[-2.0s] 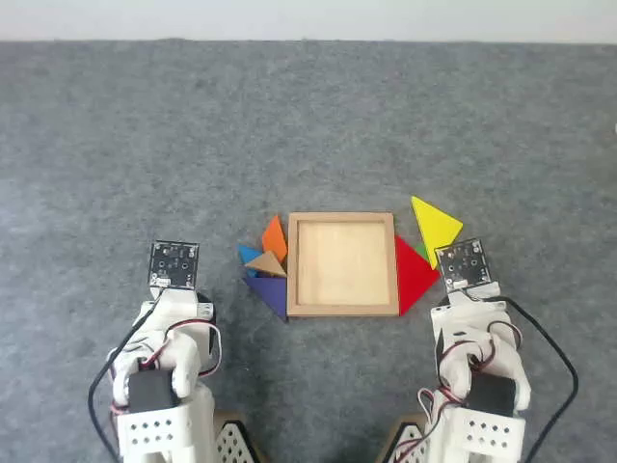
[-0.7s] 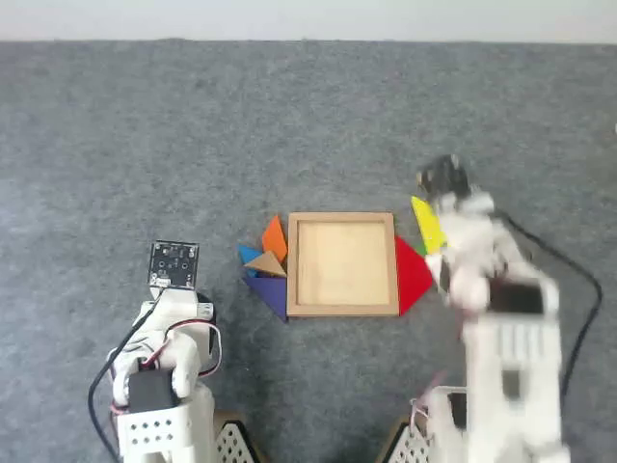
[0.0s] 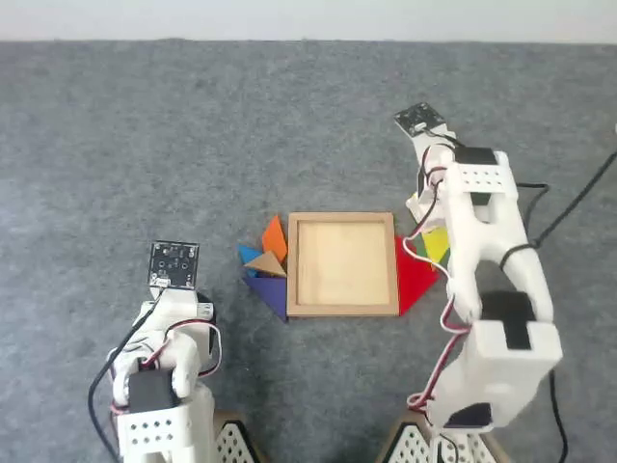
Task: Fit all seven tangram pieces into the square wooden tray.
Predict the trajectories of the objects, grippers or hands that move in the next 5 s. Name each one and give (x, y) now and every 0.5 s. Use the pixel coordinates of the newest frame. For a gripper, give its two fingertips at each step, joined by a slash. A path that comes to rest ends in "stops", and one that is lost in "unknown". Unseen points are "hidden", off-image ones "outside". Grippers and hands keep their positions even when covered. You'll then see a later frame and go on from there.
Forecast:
yellow triangle: (436, 230) (436, 230) (435, 224) (434, 218) (433, 210) (437, 197) (411, 193) (351, 217) (340, 237) (329, 258) (321, 266)
right gripper: (425, 226)/(453, 209) (422, 230)/(452, 213) (423, 230)/(450, 212) (423, 226)/(447, 208) (423, 220)/(446, 202) (427, 209)/(450, 190) (401, 204)/(424, 187) (344, 228)/(366, 209) (333, 247)/(354, 229) (323, 267)/(343, 248) (316, 275)/(336, 256)

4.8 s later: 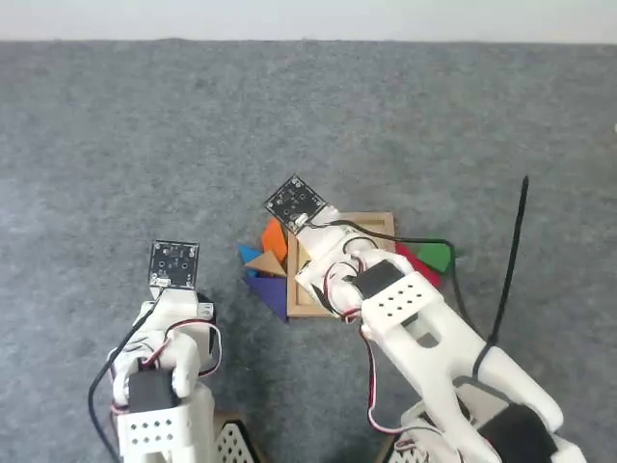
yellow triangle: (322, 270) (320, 260) (317, 251) (313, 264) stops
red triangle: (414, 280) hidden hidden (414, 280) hidden (414, 280) (414, 280) (429, 269) (428, 270) (426, 267) (423, 261)
green square: (436, 254) (436, 254) (436, 254) (436, 254) (436, 254) hidden hidden (443, 240) hidden hidden hidden
right gripper: (316, 279)/(336, 259) (315, 270)/(335, 251) (313, 261)/(334, 242) (308, 274)/(333, 252) (327, 249)/(350, 229) (380, 263)/(400, 249) (404, 279)/(420, 268) (444, 270)/(462, 259) (420, 269)/(445, 253) (408, 267)/(437, 249) (411, 266)/(438, 247)

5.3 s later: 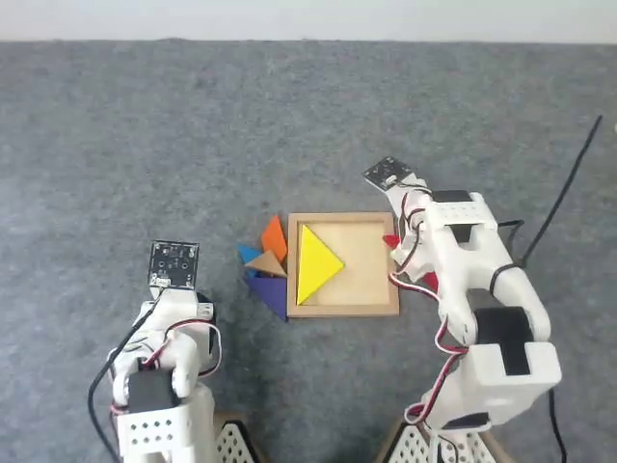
red triangle: (419, 259) (418, 252) (428, 252) (411, 242) (362, 239) (351, 243) (344, 244) stops
right gripper: (410, 265)/(435, 245) (412, 262)/(434, 241) (416, 259)/(438, 240) (399, 249)/(422, 230) (354, 248)/(371, 225) (352, 254)/(359, 229) (349, 256)/(352, 230) (343, 253)/(347, 224) (341, 238)/(349, 209) (349, 225)/(364, 202) (355, 227)/(371, 212)

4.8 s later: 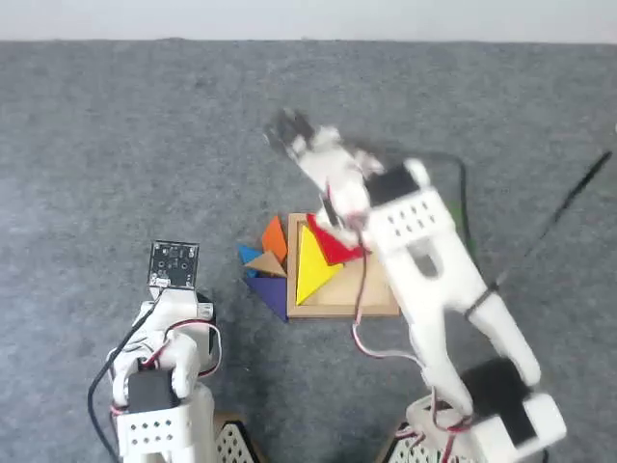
red triangle: (340, 242) (339, 240) (338, 238) (339, 235) (344, 232) (349, 231) stops
left gripper: (188, 297)/(198, 297) (188, 297)/(198, 297) (188, 297)/(198, 297) (188, 297)/(198, 297) (188, 297)/(198, 297) (188, 297)/(198, 297) (188, 297)/(198, 297) (188, 297)/(198, 297) (198, 297)/(207, 298) (210, 296)/(219, 298) (223, 295)/(231, 299)
right gripper: (353, 224)/(370, 206) (359, 233)/(373, 219) (365, 242)/(376, 232) (365, 245)/(375, 238) (358, 239)/(367, 232) (356, 235)/(365, 227) (350, 244)/(358, 236) (346, 239)/(354, 231) (370, 252)/(379, 245) (402, 270)/(411, 265) (434, 287)/(443, 285)

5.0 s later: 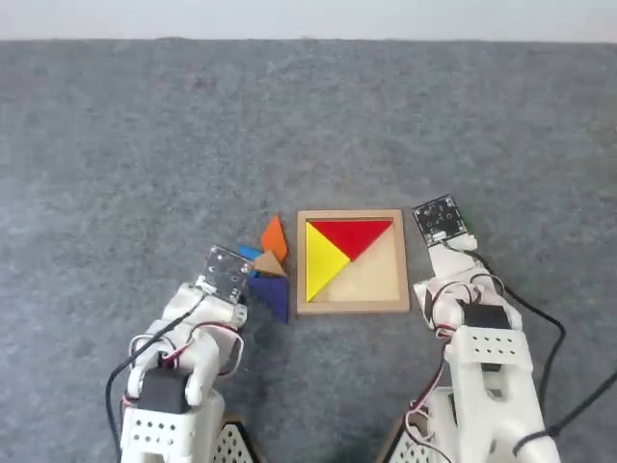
orange parallelogram: (275, 241) hidden hidden hidden (229, 221) (229, 220) (229, 218) (228, 218) (231, 216) (244, 213) (254, 211)
small tan triangle: (266, 264) (262, 267) (258, 269) (254, 272) (250, 276) stops
left gripper: (223, 295)/(231, 299) (237, 280)/(246, 285) (251, 266)/(260, 270) (265, 251)/(275, 256) (226, 223)/(236, 227) (222, 217)/(237, 229) (218, 212)/(237, 231) (215, 211)/(234, 231) (219, 208)/(240, 226) (231, 198)/(262, 211) (240, 194)/(280, 203)

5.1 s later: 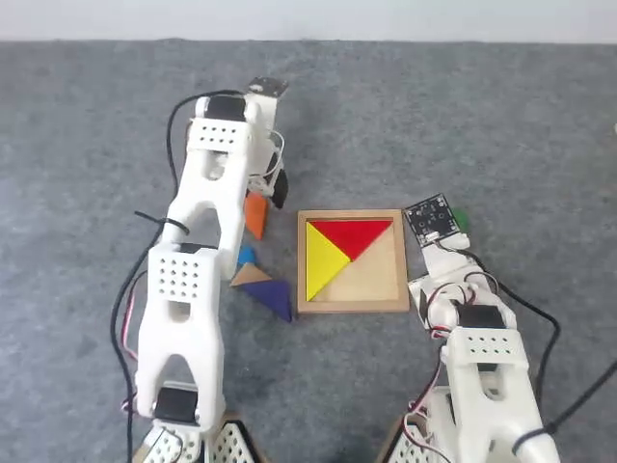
orange parallelogram: (255, 211) (253, 211) (244, 214) (264, 219) (260, 219) (268, 216) (283, 212) (347, 243) (382, 248) (391, 250) (385, 253)
left gripper: (240, 198)/(280, 207) (241, 214)/(274, 227) (232, 214)/(267, 226) (252, 222)/(284, 239) (248, 219)/(278, 232) (256, 213)/(284, 223) (272, 205)/(299, 214) (336, 235)/(363, 241) (369, 239)/(396, 242) (374, 230)/(403, 234) (357, 198)/(389, 203)
right gripper: (430, 287)/(440, 285) (430, 287)/(440, 285) (430, 287)/(440, 285) (430, 288)/(440, 285) (430, 288)/(440, 285) (436, 283)/(445, 280) (445, 274)/(455, 272) (450, 274)/(459, 272) stops

